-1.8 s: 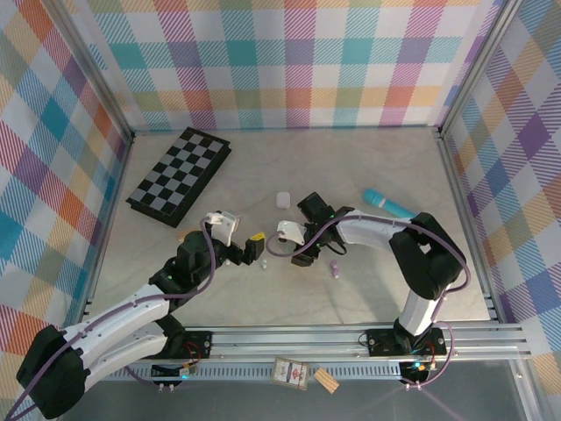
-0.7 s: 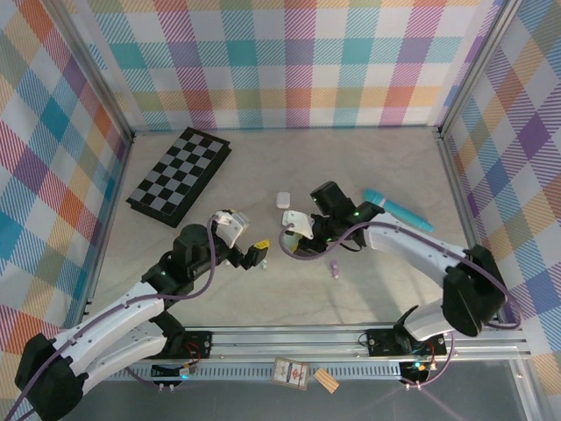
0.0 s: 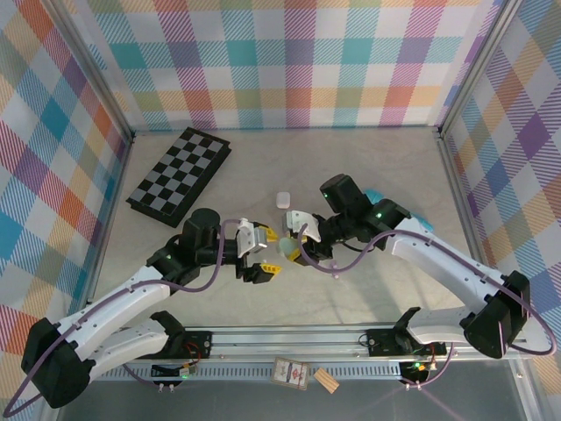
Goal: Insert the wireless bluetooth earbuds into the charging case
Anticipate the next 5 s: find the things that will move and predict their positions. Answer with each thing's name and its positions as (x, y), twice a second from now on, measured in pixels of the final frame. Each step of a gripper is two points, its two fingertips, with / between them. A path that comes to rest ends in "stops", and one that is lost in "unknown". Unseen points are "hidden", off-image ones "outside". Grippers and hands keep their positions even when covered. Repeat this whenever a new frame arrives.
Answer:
robot's right gripper: (289, 258)/(288, 245) (285, 261)/(283, 248) (286, 261)/(284, 247) (288, 260)/(287, 242) (291, 259)/(289, 243) (290, 257)/(289, 244) (287, 256)/(286, 243) (288, 259)/(287, 240) (290, 258)/(290, 237) (294, 254)/(295, 234) (297, 240)/(302, 218)

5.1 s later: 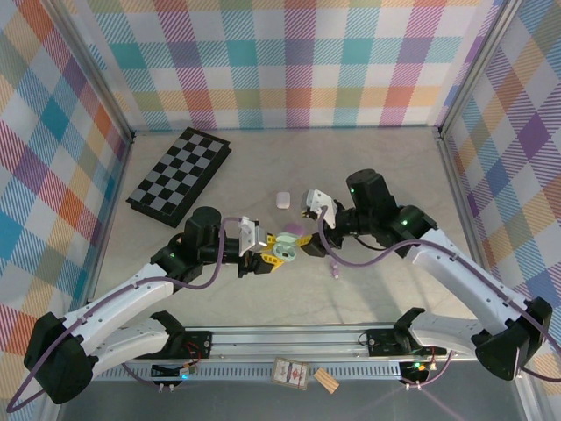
mint green charging case: (285, 247) (268, 221) (251, 196) (240, 182) stops
robot's left gripper: (282, 249)/(283, 260) (273, 233)/(276, 242) (251, 204)/(257, 211) (239, 189)/(245, 195) stops
robot's right gripper: (297, 242)/(302, 217) (310, 222)/(324, 201) (289, 248)/(302, 237) (260, 288)/(269, 276) (252, 280)/(262, 271) (262, 259)/(274, 251) (260, 250)/(271, 253) (260, 256)/(269, 261) (259, 256)/(264, 260) stops

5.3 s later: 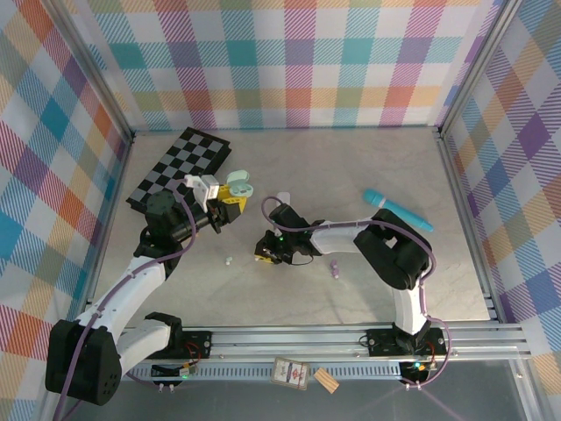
mint green charging case: (239, 183) (243, 186) (254, 196) (259, 207) (262, 211) (263, 211) (263, 211) (263, 210) stops
mint green earbud: (257, 259) hidden hidden (281, 215) (273, 216) (270, 215) (268, 215) (268, 213) stops
robot's left gripper: (238, 191)/(243, 197) (243, 193)/(248, 200) (252, 201)/(256, 210) (258, 212)/(260, 221) (260, 217)/(262, 225) (261, 216)/(262, 225) (261, 216)/(263, 225) (261, 215)/(263, 224) stops
robot's right gripper: (257, 255)/(261, 257) (275, 241)/(280, 242) (296, 221)/(301, 220) (283, 215)/(286, 212) (273, 219)/(275, 215) (271, 217)/(273, 213) (269, 218)/(273, 213) (274, 219)/(281, 208) (286, 219)/(295, 211) (272, 213)/(282, 205) (269, 208)/(277, 203)

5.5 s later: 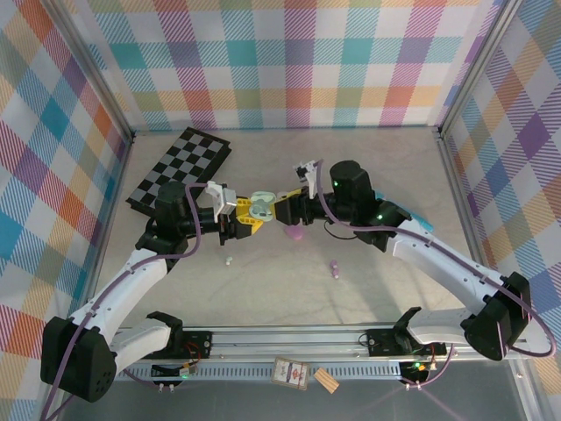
robot's right gripper: (270, 208)/(280, 201) (267, 209)/(274, 203) (262, 213)/(270, 208) (264, 212)/(269, 209) (264, 209)/(269, 206) (264, 212)/(269, 208) (266, 208)/(269, 206) (265, 205)/(269, 202) (260, 205)/(263, 203) (254, 206)/(258, 204) (252, 208)/(256, 206)

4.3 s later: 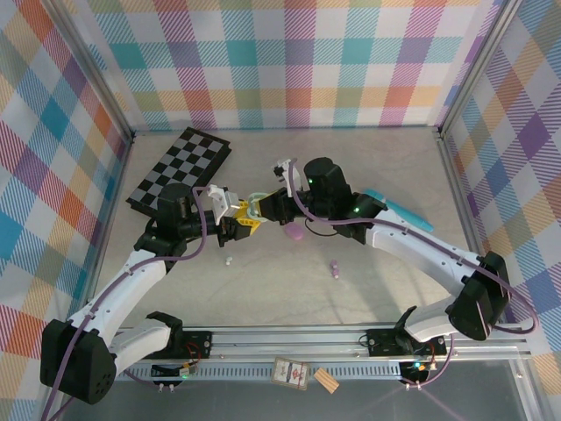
mint green charging case: (259, 207) (259, 206) (259, 205) (256, 200) (246, 190) (236, 177) (226, 165) (218, 155) stops
mint green earbud: hidden hidden hidden hidden (252, 194) (243, 181) (234, 168) (226, 158) (227, 160) stops
mint green earbud: (229, 261) (229, 261) (229, 261) (229, 261) (229, 261) hidden hidden hidden hidden hidden (282, 272)
robot's left gripper: (256, 212)/(259, 221) (256, 211)/(259, 221) (255, 209)/(259, 218) (255, 206)/(259, 215) (242, 194)/(247, 202) (234, 181)/(241, 189) (223, 166)/(231, 173) stops
robot's right gripper: (256, 206)/(259, 204) (252, 208)/(256, 205) (252, 211)/(257, 208) (256, 211)/(265, 205) (276, 240)/(286, 233) (249, 252)/(259, 248) (226, 262)/(239, 255) (225, 260)/(235, 254) (233, 260)/(241, 255) (269, 262)/(278, 257) (271, 261)/(283, 254)

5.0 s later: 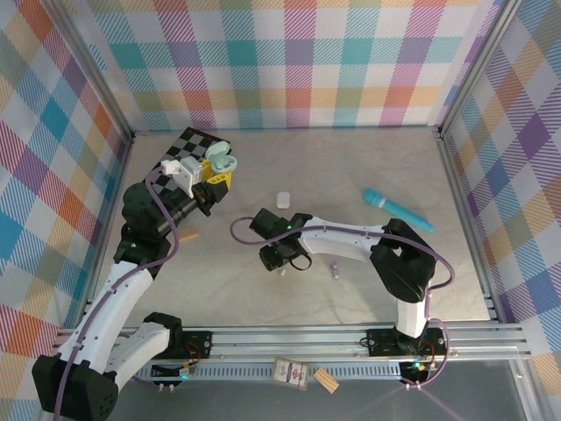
mint green charging case: (221, 158) (222, 158) (222, 158) (223, 159) (223, 159) (223, 159) (223, 159) (223, 159) (228, 167) (240, 177) (254, 185)
mint green earbud: (230, 161) (230, 161) (230, 162) (230, 162) (231, 162) (231, 162) (231, 162) (231, 163) (236, 171) (248, 181) (261, 189)
mint green earbud: (282, 272) (282, 272) hidden hidden hidden hidden hidden hidden hidden hidden (283, 219)
robot's left gripper: (219, 164)/(228, 171) (220, 165)/(228, 172) (220, 165)/(228, 172) (221, 165)/(229, 172) (220, 165)/(229, 172) (221, 165)/(229, 172) (221, 165)/(229, 172) (221, 165)/(229, 172) (226, 176)/(233, 183) (236, 180)/(242, 188) (253, 191)/(258, 199)
robot's right gripper: (270, 261)/(283, 254) (264, 268)/(275, 262) (273, 274)/(284, 269) (274, 275)/(285, 264) (278, 277)/(282, 266) (279, 279)/(282, 269) (282, 276)/(284, 270) (290, 268)/(294, 263) (295, 255)/(300, 252) (294, 234)/(300, 232) (280, 210)/(284, 208)

